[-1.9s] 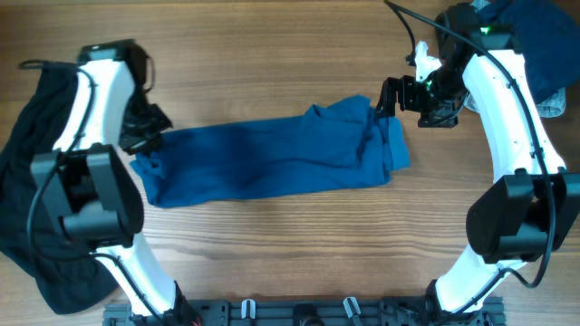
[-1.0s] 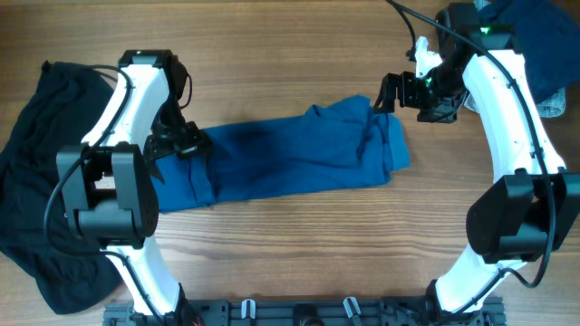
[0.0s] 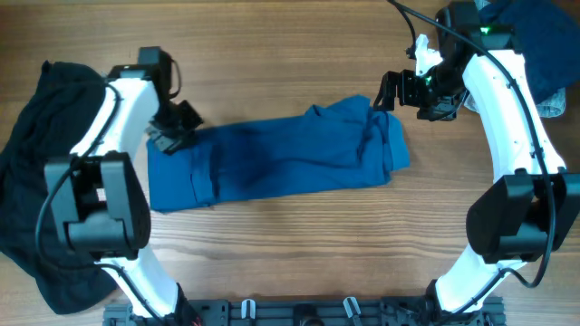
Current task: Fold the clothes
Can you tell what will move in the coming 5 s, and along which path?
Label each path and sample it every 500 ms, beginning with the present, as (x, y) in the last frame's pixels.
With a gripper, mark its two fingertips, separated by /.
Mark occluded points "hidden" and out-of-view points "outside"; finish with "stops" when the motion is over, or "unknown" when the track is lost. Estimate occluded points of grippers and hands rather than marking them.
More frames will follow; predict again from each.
blue shirt: (282, 155) (282, 155) (282, 155) (283, 155) (284, 155) (261, 156) (258, 158) (271, 158) stops
robot's left gripper: (193, 144)/(193, 144) (160, 135)/(193, 113) (123, 182)/(154, 150) (142, 190)/(171, 162) (166, 184)/(170, 181) (140, 175)/(141, 174) (167, 155)/(168, 155) (197, 176)/(198, 176) (209, 170)/(210, 170) (211, 173)/(248, 163) (215, 184)/(228, 183)

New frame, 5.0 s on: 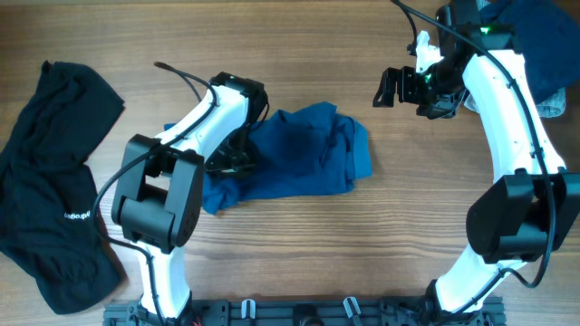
blue shirt: (270, 158) (268, 156) (269, 155) (272, 157) (276, 157) (281, 158) (279, 158) (290, 163) stops
robot's left gripper: (215, 184)/(228, 183) (170, 175)/(170, 175) (194, 180)/(227, 179) (179, 125)/(184, 122) (227, 150)/(228, 150) (240, 162)/(242, 161) (219, 144)/(221, 144) (237, 141)/(240, 140) (234, 190)/(236, 189) (212, 177)/(251, 156) (212, 177)/(251, 156)
robot's right gripper: (376, 103)/(416, 111) (376, 103)/(416, 111) (376, 103)/(416, 111) (376, 103)/(416, 111) (376, 103)/(416, 111) (376, 104)/(416, 112) (376, 101)/(416, 110) (376, 101)/(416, 110) (376, 101)/(416, 111) (385, 115)/(427, 127) (394, 130)/(422, 147)

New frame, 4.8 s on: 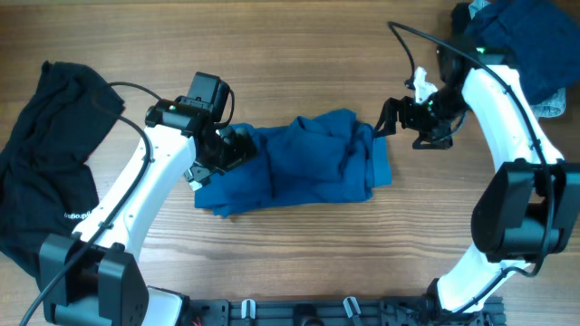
blue shirt: (291, 164) (291, 164) (290, 164) (291, 163) (319, 157) (344, 151) (317, 155) (301, 153) stops
robot's left gripper: (212, 177)/(251, 156) (212, 176)/(251, 155) (212, 176)/(251, 155) (212, 176)/(251, 155) (209, 179)/(249, 157) (207, 175)/(246, 154) (185, 173)/(221, 146) (151, 184)/(181, 149) (151, 186)/(181, 151) stops
robot's right gripper: (377, 135)/(413, 146) (380, 141)/(402, 158) (358, 148)/(378, 163) (330, 152)/(346, 167) (354, 155)/(355, 156) (397, 146)/(398, 147) (341, 143)/(342, 143) (307, 144)/(309, 144) (248, 163)/(281, 160) (300, 107)/(302, 107) (276, 126)/(277, 126)

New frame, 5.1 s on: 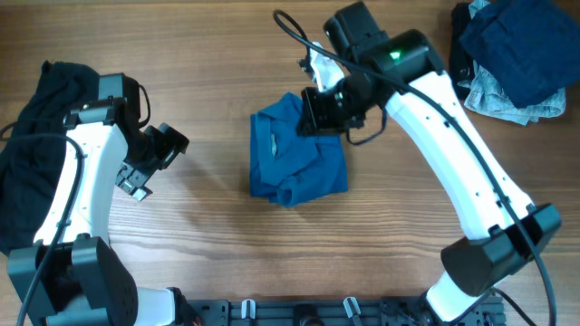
blue shirt: (298, 153) (298, 155) (298, 156) (298, 156) (298, 158) (298, 157) (295, 157) (285, 157) (286, 149) (373, 81) (471, 5)
robot's right gripper: (298, 132)/(299, 132) (288, 209)/(292, 210) (277, 122)/(284, 123) (267, 129)/(270, 130) (258, 167)/(261, 169) (347, 114)/(369, 127) (335, 146)/(358, 152) (310, 148)/(320, 156) (306, 154)/(307, 155) (362, 63)/(363, 64) outside

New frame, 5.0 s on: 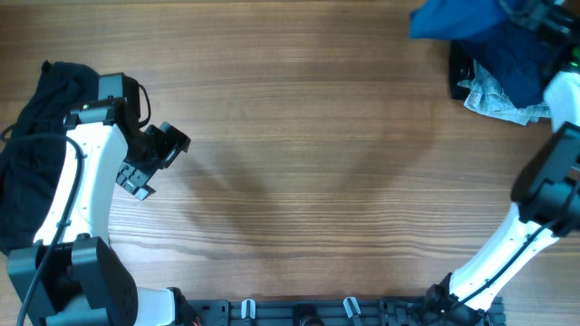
blue shirt: (471, 5) (513, 25) (527, 32) (530, 36) (524, 40) (523, 40) (524, 40) (525, 40) (521, 38) (524, 40) (526, 41)
robot's right gripper: outside (539, 24)/(539, 25) outside outside outside (537, 27)/(539, 28) outside outside (531, 39)/(531, 39) (578, 27)/outside outside

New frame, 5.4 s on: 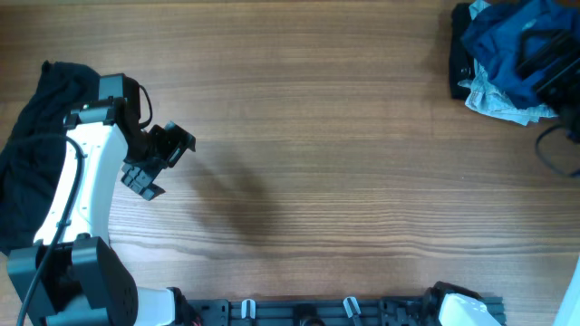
robot's left gripper: (164, 188)/(192, 151) (164, 188)/(192, 151) (164, 188)/(192, 151) (164, 188)/(192, 151) (164, 188)/(192, 151) (164, 188)/(192, 151) (157, 189)/(186, 153) (161, 155)/(204, 145) (142, 169)/(184, 162) (148, 168)/(196, 169) (155, 173)/(201, 175)
robot's right gripper: (517, 39)/(556, 74) (455, 128)/(492, 165) (464, 146)/(513, 158) (410, 169)/(457, 161) (415, 164)/(462, 157) (411, 168)/(457, 164) stops

